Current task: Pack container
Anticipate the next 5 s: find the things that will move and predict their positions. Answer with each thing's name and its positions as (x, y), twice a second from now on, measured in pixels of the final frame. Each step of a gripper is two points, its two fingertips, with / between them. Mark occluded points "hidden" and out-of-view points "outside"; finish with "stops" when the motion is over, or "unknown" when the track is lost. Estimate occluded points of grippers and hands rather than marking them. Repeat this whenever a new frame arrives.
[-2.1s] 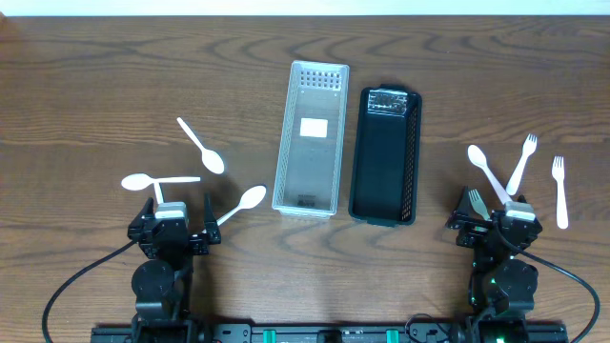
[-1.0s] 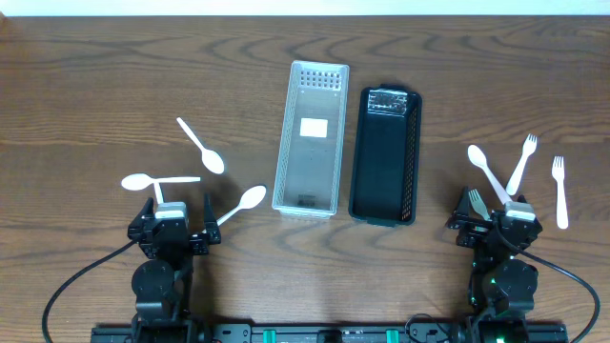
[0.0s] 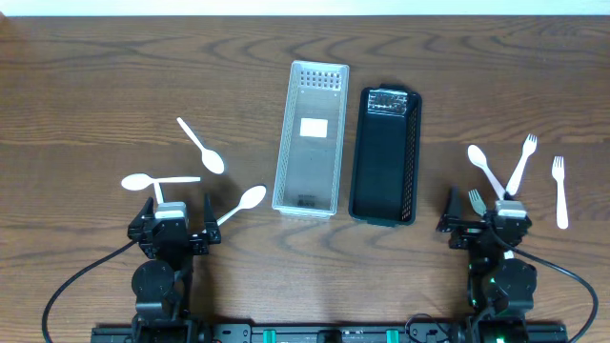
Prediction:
clear plastic basket: (311, 139) (311, 139) (311, 139) (311, 139) (311, 139) (311, 139) (310, 148) (309, 158) (308, 168) stops
black plastic basket: (385, 155) (385, 155) (385, 155) (385, 155) (385, 155) (385, 155) (385, 156) (385, 158) (385, 163) (386, 165) (390, 167)
robot's left gripper: (152, 199)/(204, 196) (160, 194)/(212, 192) (157, 165)/(211, 162) (197, 160)/(206, 160) (272, 173)/(273, 173) (298, 197)/(299, 197) (295, 209)/(296, 210) (295, 226)/(296, 226) (320, 239)/(321, 240) (327, 232)/(328, 232) (333, 225)/(334, 226)
robot's right gripper: (449, 190)/(500, 193) (423, 188)/(468, 182) (413, 171)/(457, 167) (410, 155)/(417, 153) (391, 179)/(391, 179) (388, 197)/(388, 197) (385, 208)/(385, 208) (387, 222)/(387, 222) (384, 225)/(387, 223) (399, 222)/(402, 222) (412, 219)/(415, 218)

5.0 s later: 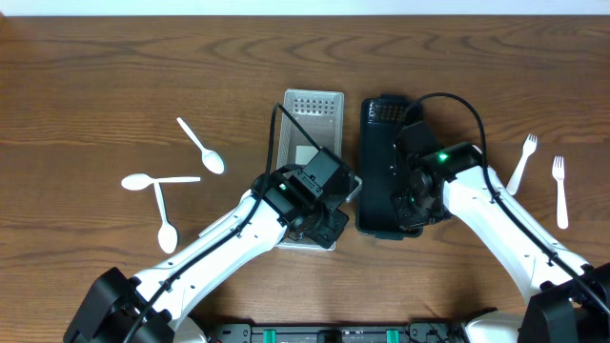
robot's left gripper: (333, 225)/(334, 226) (326, 213)/(327, 214) (243, 162)/(245, 162) (188, 156)/(190, 156) (188, 156)/(189, 156) (179, 165)/(199, 164) (205, 183)/(232, 189) (218, 196)/(243, 210) (224, 198)/(247, 211) (224, 197)/(248, 211) (230, 201)/(240, 207)
robot's right gripper: (412, 219)/(415, 218) (401, 197)/(406, 196) (435, 142)/(440, 142) (430, 155)/(434, 155) (423, 158)/(427, 158) (445, 153)/(467, 156) (468, 133)/(524, 144) stops

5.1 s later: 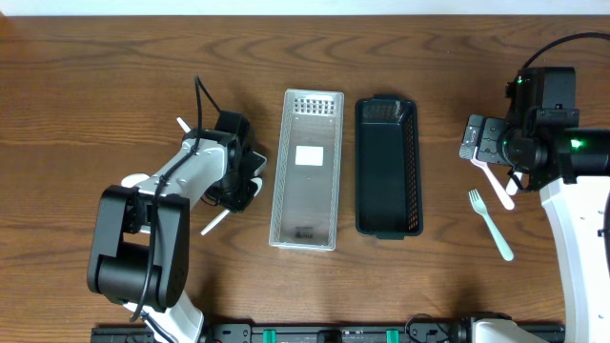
white plastic spoon: (234, 204) (234, 204) (252, 145) (270, 155) (289, 165) (308, 175) stops
robot's left gripper: (231, 201)/(239, 206) (234, 204)/(235, 205) (252, 145)/(253, 145) (314, 154)/(315, 155) (304, 160)/(321, 163) (197, 101)/(240, 85) (168, 132)/(197, 102) (190, 152)/(220, 129) (184, 155)/(214, 131) (188, 161)/(218, 138) (190, 165)/(219, 143)

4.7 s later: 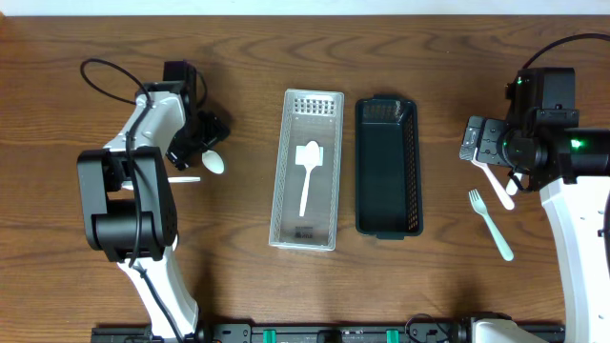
white plastic spoon: (202, 149) (201, 149) (213, 150) (243, 151) (272, 152) (293, 165) (308, 187) (314, 195) stops
robot's left gripper: (189, 163)/(219, 141) (192, 162)/(213, 147) (200, 150)/(206, 146) (203, 146)/(204, 145) (246, 129)/(247, 129) (314, 171)/(318, 172) (285, 151)/(309, 156) (129, 163)/(151, 124) (143, 192)/(151, 154) (150, 191)/(158, 154) (154, 195)/(162, 159)
robot's right gripper: (470, 138)/(527, 149) (470, 138)/(527, 149) (470, 139)/(527, 149) (470, 139)/(527, 149) (470, 139)/(527, 149) (470, 139)/(527, 149) (470, 141)/(527, 151) (469, 150)/(526, 160) (469, 155)/(526, 164) (469, 159)/(526, 169) (469, 162)/(526, 171)

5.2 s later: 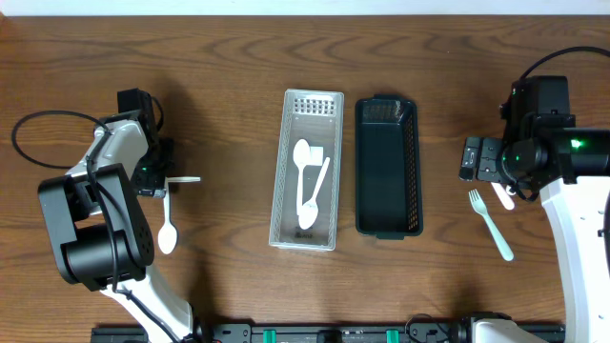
white plastic spoon: (157, 181) (157, 182) (157, 184) (165, 153) hidden hidden (313, 202) stops
robot's left gripper: (155, 193)/(161, 163) (157, 192)/(161, 177) (158, 187)/(160, 182) (158, 173)/(158, 172) (254, 143)/(255, 143) (313, 191)/(315, 191) (285, 171)/(312, 176) (150, 195)/(173, 167) (155, 238)/(166, 208) (148, 229)/(177, 197) (123, 226)/(168, 205)
robot's right gripper: (469, 163)/(526, 173) (469, 164)/(526, 173) (469, 163)/(526, 173) (469, 163)/(526, 172) (469, 162)/(526, 172) (467, 162)/(524, 172) (466, 162)/(523, 172) (466, 168)/(523, 176) (466, 175)/(524, 183) (466, 175)/(524, 184) (460, 175)/(516, 184)

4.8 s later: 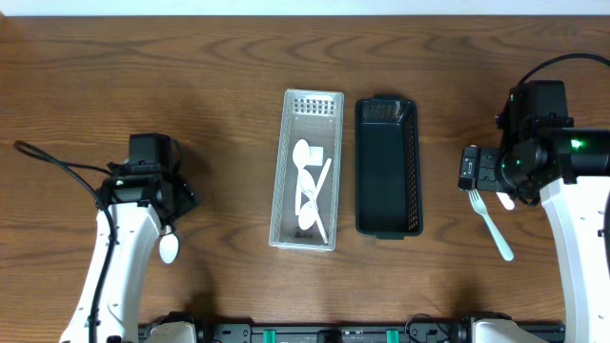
white plastic spoon: (169, 228) (169, 228) (169, 228) (169, 228) (170, 229) (174, 229) (178, 230) (177, 215) (248, 175) (297, 191) (303, 197)
robot's left gripper: (135, 225)/(176, 200) (126, 225)/(173, 219) (148, 226)/(191, 225) (159, 219)/(196, 219) (169, 220)/(191, 220) (174, 223)/(185, 223) (178, 223)/(180, 223) (177, 208)/(178, 208) (252, 170)/(253, 170) (307, 178)/(308, 178) (299, 174)/(322, 180)
robot's right gripper: (466, 175)/(523, 184) (455, 177)/(510, 186) (454, 178)/(508, 187) (454, 178)/(508, 188) (454, 178)/(508, 188) (454, 178)/(508, 188) (454, 178)/(508, 188) (454, 178)/(508, 187) (453, 173)/(508, 182) stops

